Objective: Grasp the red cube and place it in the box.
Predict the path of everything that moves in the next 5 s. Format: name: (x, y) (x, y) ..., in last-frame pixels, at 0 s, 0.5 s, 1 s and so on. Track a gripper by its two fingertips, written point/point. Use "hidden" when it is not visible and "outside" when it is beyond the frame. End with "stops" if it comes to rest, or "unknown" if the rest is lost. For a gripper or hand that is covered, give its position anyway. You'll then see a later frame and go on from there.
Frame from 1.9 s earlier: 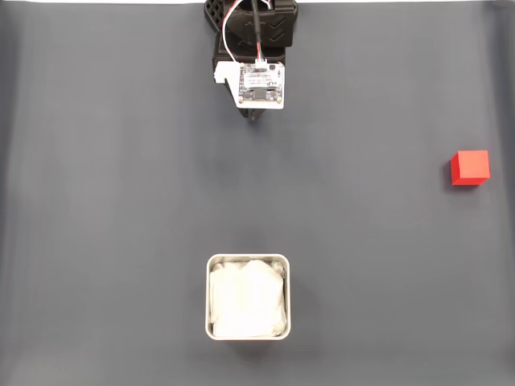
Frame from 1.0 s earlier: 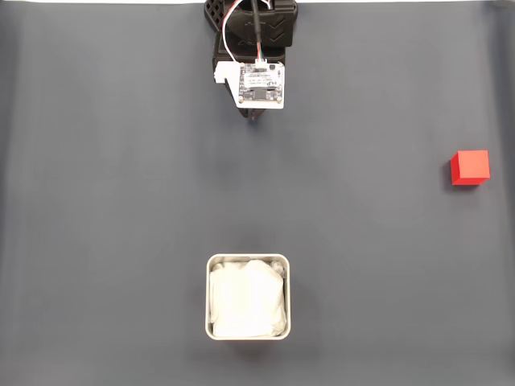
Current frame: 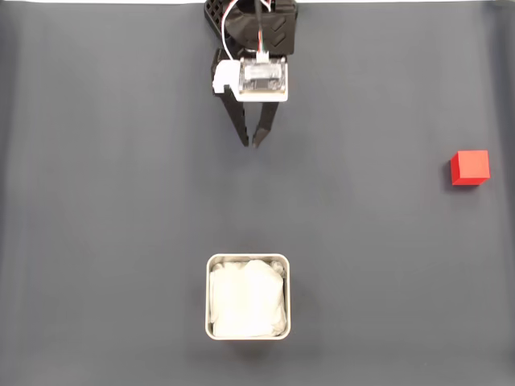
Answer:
black robot gripper: (246, 146)/(255, 147) (253, 137)/(265, 138) (250, 113)/(262, 115) (282, 114)/(294, 114) (321, 117)/(339, 110) (360, 119)/(384, 106) (380, 130)/(414, 107) (390, 146)/(432, 112) (404, 158)/(447, 118) (419, 170)/(462, 125) (428, 179)/(472, 132)

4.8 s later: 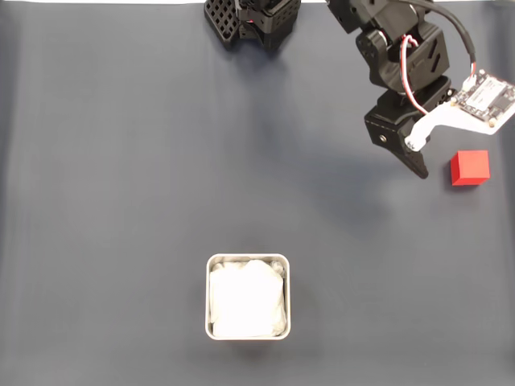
black robot gripper: (425, 177)/(469, 130) (434, 182)/(477, 135) (443, 187)/(485, 140) (450, 192)/(491, 146) (465, 186)/(502, 137) (476, 183)/(510, 133) (469, 181)/(504, 133) (460, 177)/(497, 131) (462, 172)/(497, 125) (461, 174)/(496, 127) (455, 180)/(492, 133)

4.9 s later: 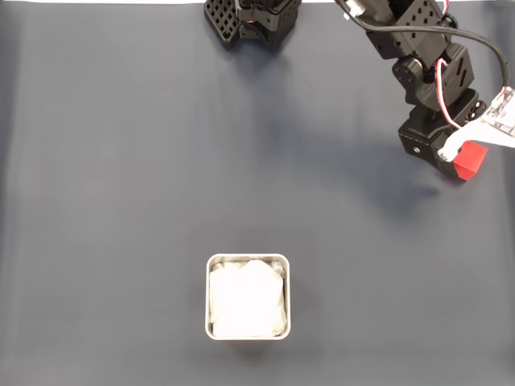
red cube: (466, 160) (466, 160) (466, 160) (466, 160) (464, 165) (464, 165) (463, 165) (467, 160) (456, 173) (438, 201) (402, 231)
black robot gripper: (455, 179)/(492, 133) (454, 182)/(492, 135) (453, 184)/(491, 138) (452, 187)/(490, 140) (447, 182)/(483, 140) (449, 180)/(477, 147) (450, 180)/(473, 149) (451, 175)/(477, 144) (439, 190)/(470, 158) (419, 216)/(456, 189) (381, 244)/(424, 226)

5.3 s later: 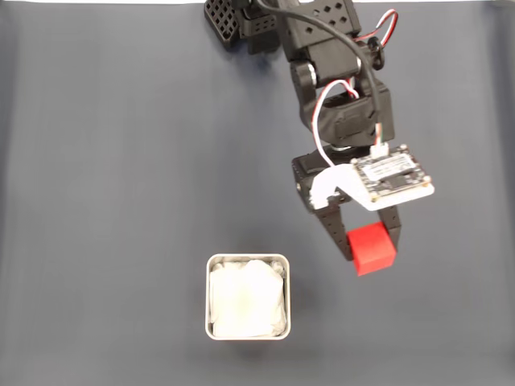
red cube: (371, 249) (329, 265) (299, 275) (268, 285) (258, 287) (253, 287) (247, 287) (247, 292) (246, 301) stops
black robot gripper: (350, 260)/(394, 251) (307, 273)/(355, 271) (277, 282)/(325, 284) (247, 290)/(294, 297) (237, 292)/(283, 300) (232, 292)/(277, 299) (227, 292)/(270, 299) (227, 289)/(290, 293) (228, 284)/(316, 281) (232, 265)/(300, 263) (236, 243)/(273, 244)

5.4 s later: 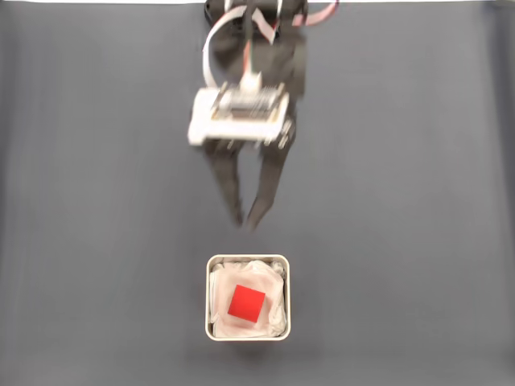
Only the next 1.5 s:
black robot gripper: (240, 225)/(251, 228) (248, 155)/(258, 157) (248, 122)/(256, 125) (248, 117)/(255, 121)

